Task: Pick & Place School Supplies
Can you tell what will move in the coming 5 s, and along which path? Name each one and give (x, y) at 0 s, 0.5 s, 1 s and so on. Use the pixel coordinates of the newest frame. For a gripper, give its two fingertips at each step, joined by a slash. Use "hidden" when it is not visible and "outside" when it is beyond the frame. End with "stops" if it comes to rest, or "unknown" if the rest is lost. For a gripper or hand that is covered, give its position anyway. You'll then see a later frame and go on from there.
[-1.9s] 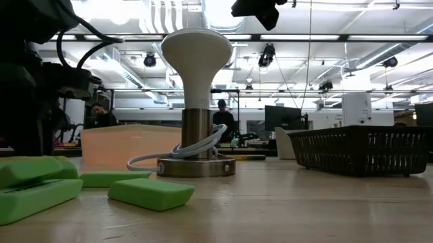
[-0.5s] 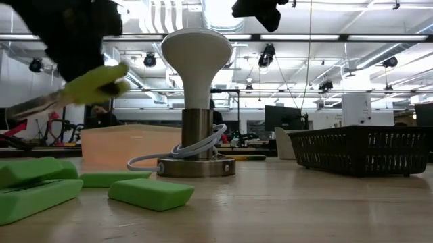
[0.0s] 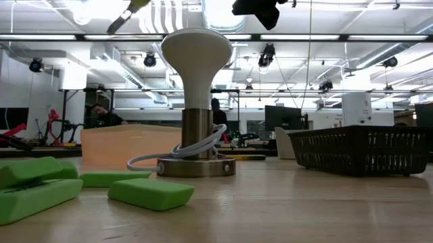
yellow utility knife: (132, 8) (154, 7) (165, 12) (166, 11) (170, 8) (180, 3) (198, 1) (213, 3) stops
robot's left gripper: outside outside (173, 4)/(174, 3) (173, 4)/(175, 3) outside outside outside outside outside stops
robot's right gripper: (232, 8)/(232, 12) (231, 13)/(231, 16) (231, 17)/(232, 20) (226, 7)/(227, 14) outside/(226, 14) outside outside outside outside outside outside

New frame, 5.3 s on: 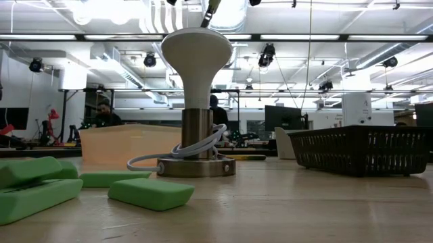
yellow utility knife: (214, 3) (216, 3) (230, 21) (259, 59) (291, 84) (311, 110) hidden hidden hidden hidden hidden
robot's left gripper: outside outside outside (177, 21)/(184, 18) (169, 37)/(176, 34) (164, 56)/(171, 52) stops
robot's right gripper: outside outside (225, 10)/(226, 12) (254, 49)/(255, 50) (283, 76)/(285, 77) (299, 102)/(301, 103) (301, 134)/(303, 134) (301, 139)/(304, 139) stops

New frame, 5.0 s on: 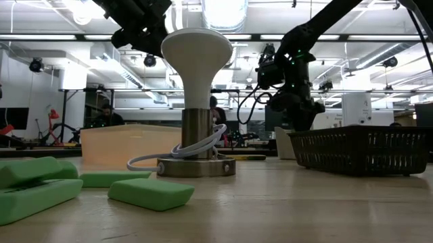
robot's left gripper: (165, 55)/(172, 51) (165, 55)/(172, 51) (165, 54)/(173, 51) (165, 55)/(173, 50) (165, 55)/(173, 50) (165, 55)/(173, 50) (169, 53)/(175, 47) (174, 18)/(175, 8) outside outside outside
robot's right gripper: (300, 139)/(302, 139) (297, 139)/(303, 139) (296, 138)/(301, 139) (294, 132)/(298, 133) (284, 93)/(288, 95) (262, 19)/(264, 25) outside outside outside outside outside

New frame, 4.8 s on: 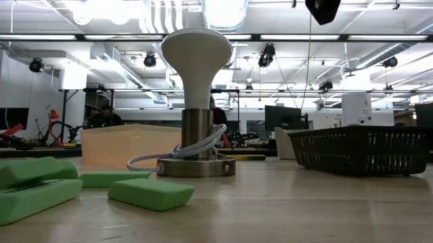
robot's right gripper: outside outside outside outside outside/(211, 23) (192, 5)/(214, 39) outside (288, 1)/(297, 28) (288, 56)/(285, 77) (217, 108)/(234, 118) (158, 95)/(199, 111)

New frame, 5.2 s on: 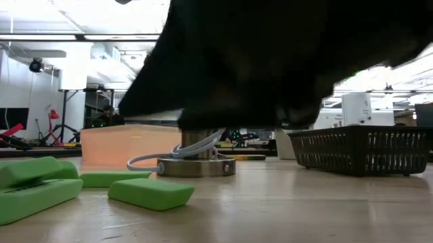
green eraser: (151, 194) (151, 194) (151, 194) (151, 194) (151, 194) (151, 193) (150, 191) (149, 187) (161, 119) (213, 31) (292, 8)
robot's right gripper: (125, 113)/(177, 126) (98, 144)/(160, 151) (112, 189)/(170, 187) (129, 206)/(176, 199) (138, 226)/(177, 205) (140, 239)/(179, 216) (153, 232)/(173, 220) (146, 201)/(159, 193) (149, 118)/(163, 117) (201, 26)/(209, 30) (314, 13)/(318, 18)

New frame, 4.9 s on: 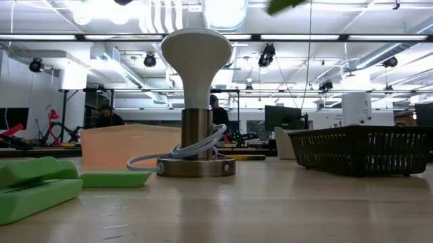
green eraser: (287, 0) (310, 40) (333, 80) (357, 119) (361, 146) (363, 159) hidden hidden hidden hidden hidden
robot's right gripper: outside/(294, 6) (357, 47)/(363, 49) (353, 80)/(361, 82) (349, 124)/(358, 126) (350, 149)/(360, 151) (351, 156)/(366, 159) (326, 127)/(340, 133) (290, 22)/(293, 32) outside/(242, 3) (157, 31)/(172, 47) (121, 96)/(144, 101)

